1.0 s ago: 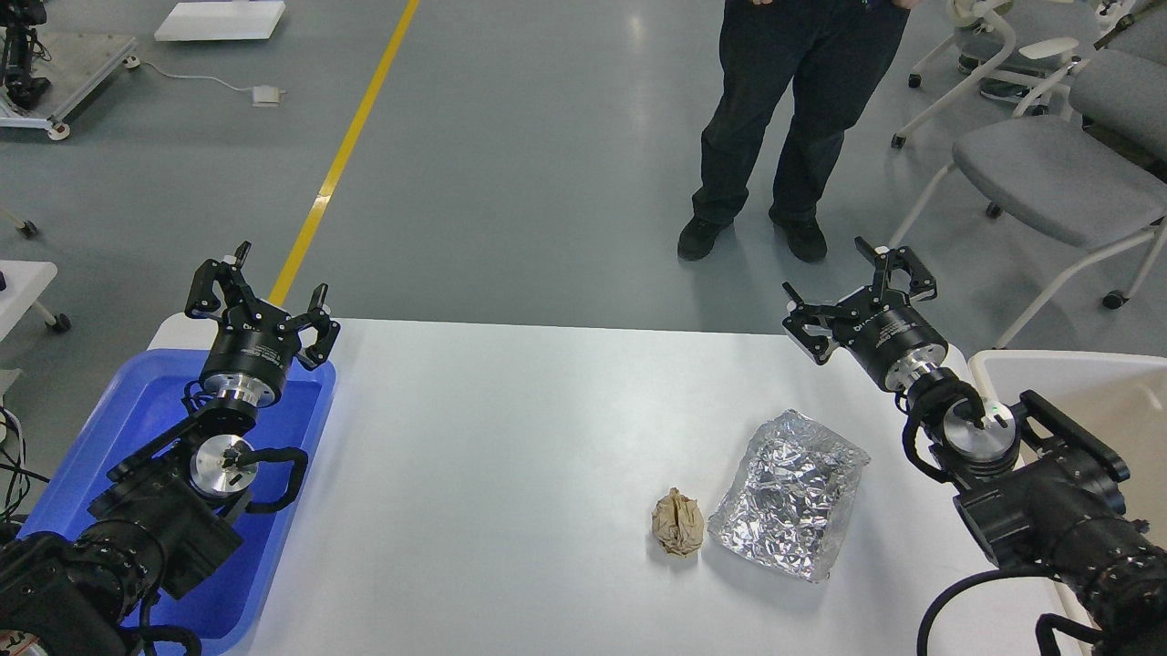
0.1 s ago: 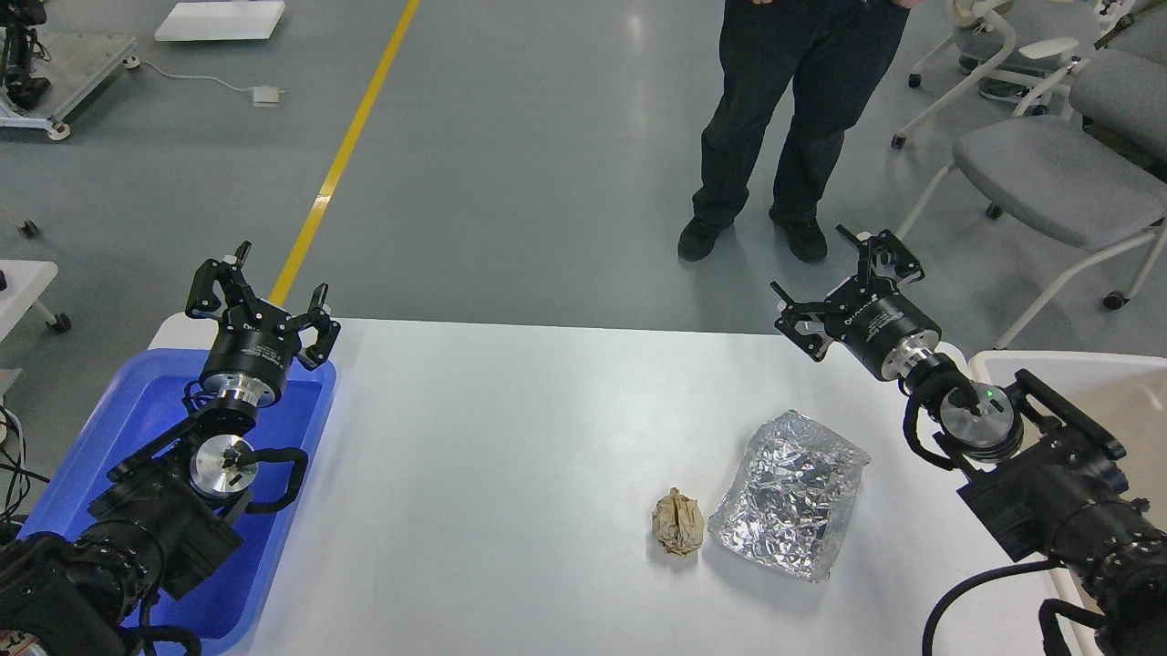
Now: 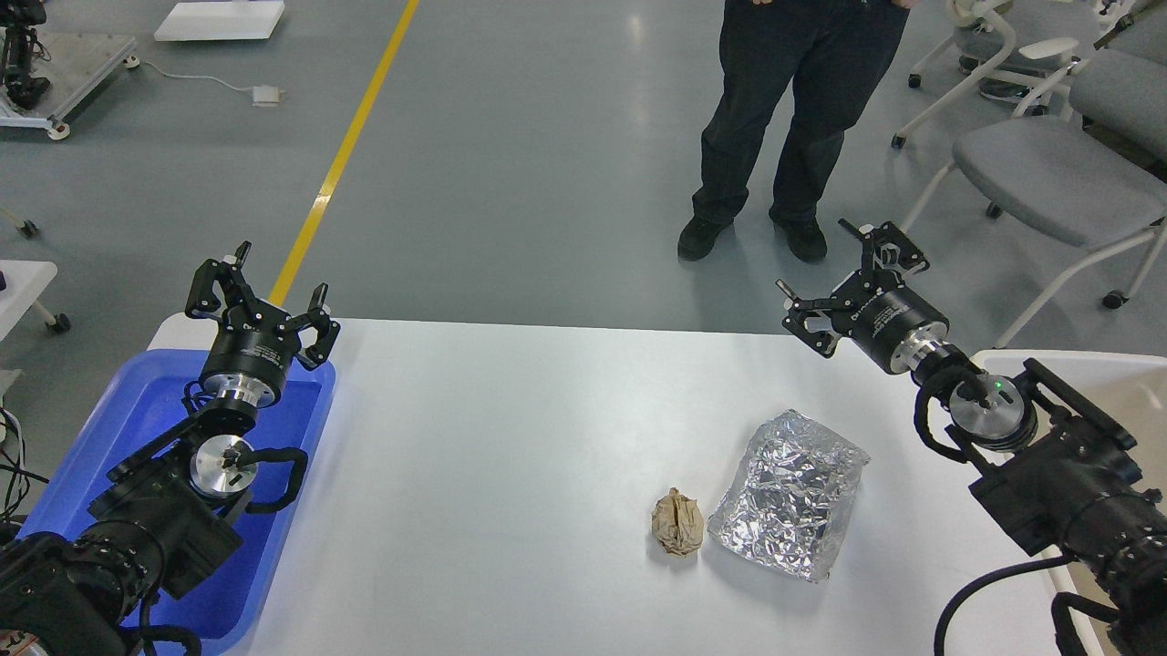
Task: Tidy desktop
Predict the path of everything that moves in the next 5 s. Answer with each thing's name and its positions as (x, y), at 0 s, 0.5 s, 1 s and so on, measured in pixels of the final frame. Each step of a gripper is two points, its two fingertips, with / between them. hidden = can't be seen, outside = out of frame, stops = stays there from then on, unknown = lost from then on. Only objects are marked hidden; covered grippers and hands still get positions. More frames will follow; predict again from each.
crumpled aluminum foil tray: (790, 496) (790, 496) (790, 496) (790, 496) (790, 496) (790, 496) (790, 496) (790, 496) (789, 497) (780, 500) (792, 454)
robot's right gripper: (847, 226)/(788, 279) (847, 186)/(817, 261) (804, 293)/(849, 331) (827, 384)/(889, 390) (829, 437)/(890, 440) (823, 473)/(884, 477) (810, 481)/(870, 487) (794, 481)/(844, 487) (804, 493)/(813, 494) (808, 495)/(808, 495) (818, 452)/(818, 452)

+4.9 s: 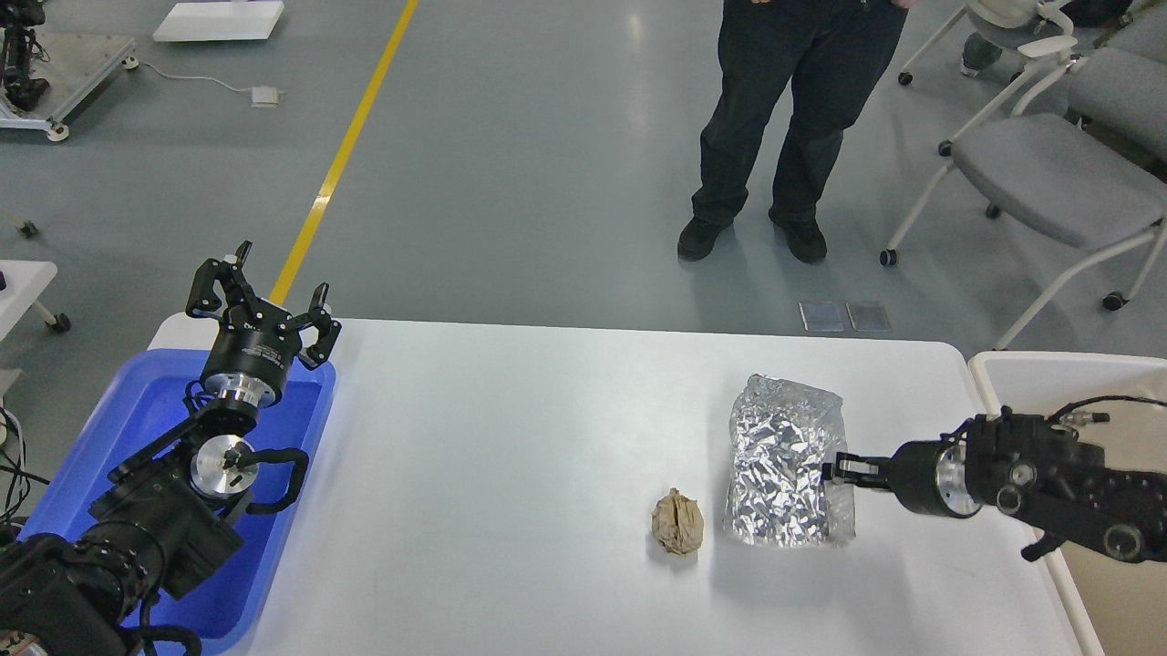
crumpled aluminum foil tray: (788, 463) (840, 390) (900, 326) (1026, 321) (1080, 358) (1119, 394) (1124, 425) hidden hidden hidden hidden
robot's right gripper: (814, 460)/(814, 460) (865, 376)/(865, 376) (921, 328)/(921, 328) (1057, 330)/(1057, 330) (1131, 376)/(1131, 376) outside outside outside (1132, 387)/(1150, 457) (1001, 297)/(992, 364) (934, 226)/(898, 295)

